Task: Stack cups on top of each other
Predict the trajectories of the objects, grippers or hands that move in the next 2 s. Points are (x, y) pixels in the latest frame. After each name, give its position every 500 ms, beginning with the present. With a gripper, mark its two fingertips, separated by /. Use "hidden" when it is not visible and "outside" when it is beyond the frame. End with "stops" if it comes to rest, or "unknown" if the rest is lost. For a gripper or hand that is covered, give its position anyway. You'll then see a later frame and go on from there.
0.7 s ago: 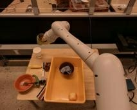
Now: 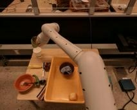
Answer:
green patterned cup: (35, 42) (35, 47) (36, 47) (37, 47) (37, 46)
robot's right gripper: (39, 46)/(37, 44) (38, 50)/(36, 48) (39, 51)/(37, 49) (40, 50)/(38, 49) (41, 50)/(37, 46)

